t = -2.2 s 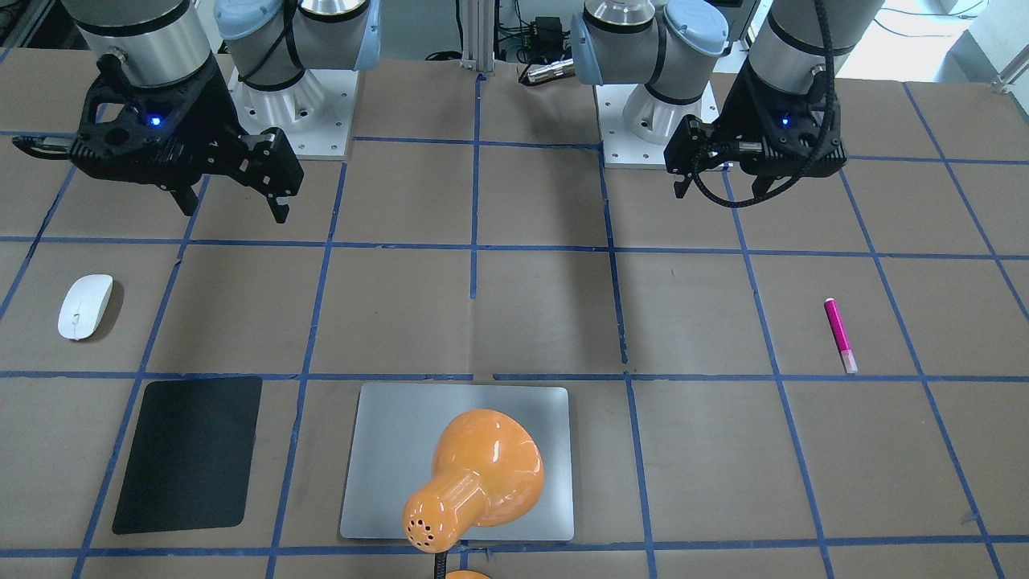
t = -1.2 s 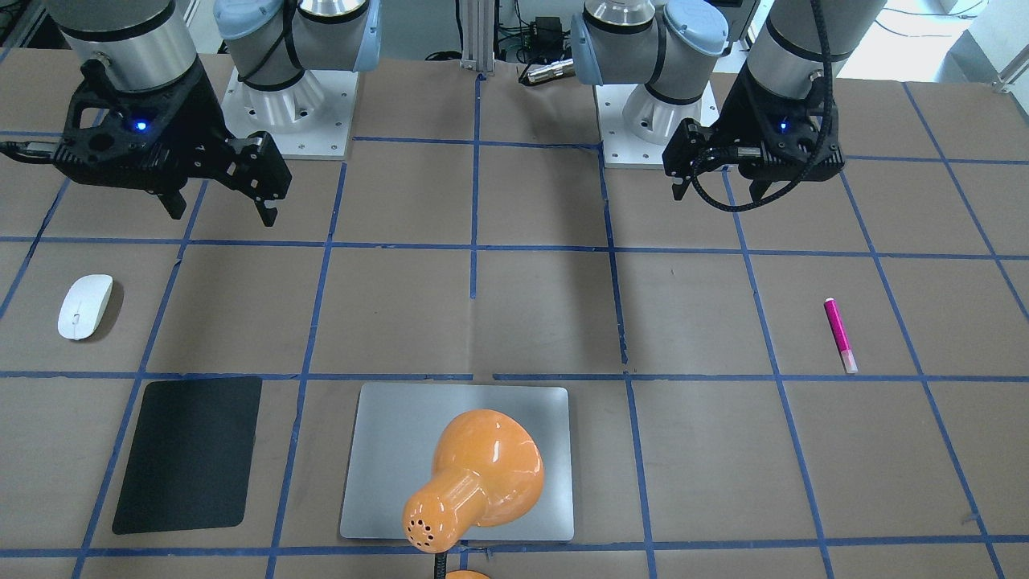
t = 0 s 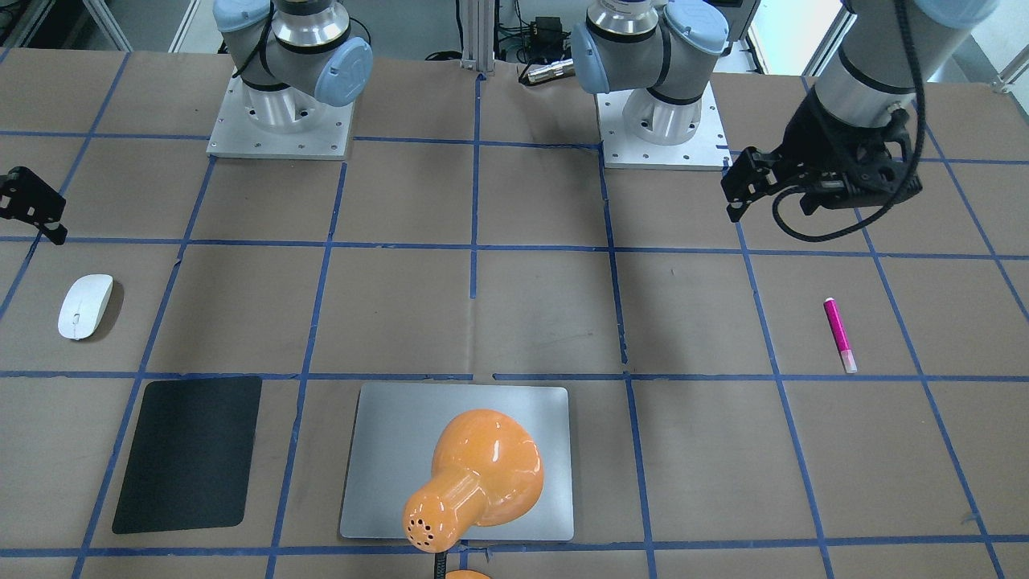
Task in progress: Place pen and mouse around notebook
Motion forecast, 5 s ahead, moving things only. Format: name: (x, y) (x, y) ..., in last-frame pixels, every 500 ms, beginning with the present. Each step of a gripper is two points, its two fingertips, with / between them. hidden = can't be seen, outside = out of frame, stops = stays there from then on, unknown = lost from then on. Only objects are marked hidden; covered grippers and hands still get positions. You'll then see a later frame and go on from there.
white computer mouse: (85, 306) (85, 306) (85, 306) (83, 307) (77, 311) (101, 348) (178, 441) (193, 452) stops
pink pen: (839, 335) (839, 335) (839, 335) (839, 335) (839, 335) (839, 335) (838, 335) (845, 336) (796, 341) (741, 346) (687, 352)
robot's left gripper: (846, 226)/(785, 237) (902, 269)/(847, 275) (908, 298)/(856, 302) (890, 318)/(841, 321) (868, 326)/(822, 329) (852, 332)/(822, 334) (842, 335)/(828, 336) (845, 336)/(836, 337) (826, 353)/(817, 356) (764, 352)/(756, 357) (665, 349)/(659, 356)
robot's right gripper: (62, 251)/outside (94, 291)/(34, 292) (113, 303)/(57, 305) (116, 303)/(68, 305) (104, 305)/(68, 305) (121, 346)/(80, 346) (204, 427)/(161, 430) (223, 446)/(181, 449) (222, 448)/(179, 451) (223, 439)/(157, 443) (196, 376)/(120, 374)

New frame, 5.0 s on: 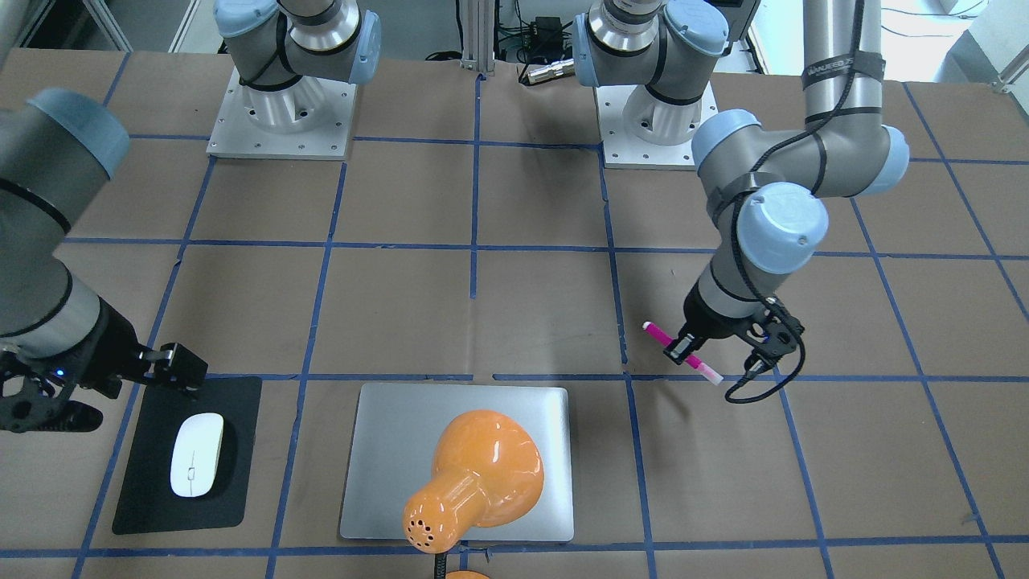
pink pen: (682, 352) (577, 340) (511, 335) (484, 335) (473, 336) stops
robot's left gripper: (655, 349)/(649, 356) (564, 338)/(559, 346) (505, 330)/(501, 339) (477, 334)/(474, 342) (473, 323)/(464, 348) (512, 325)/(484, 366) (603, 331)/(564, 368) (691, 310)/(634, 334) (716, 258)/(649, 264) (747, 206)/(677, 205) (756, 186)/(687, 185)
robot's right gripper: (198, 365)/(121, 362) (263, 238)/(180, 224) (298, 218)/(216, 208) (294, 220)/(210, 215) (287, 202)/(202, 199) stops

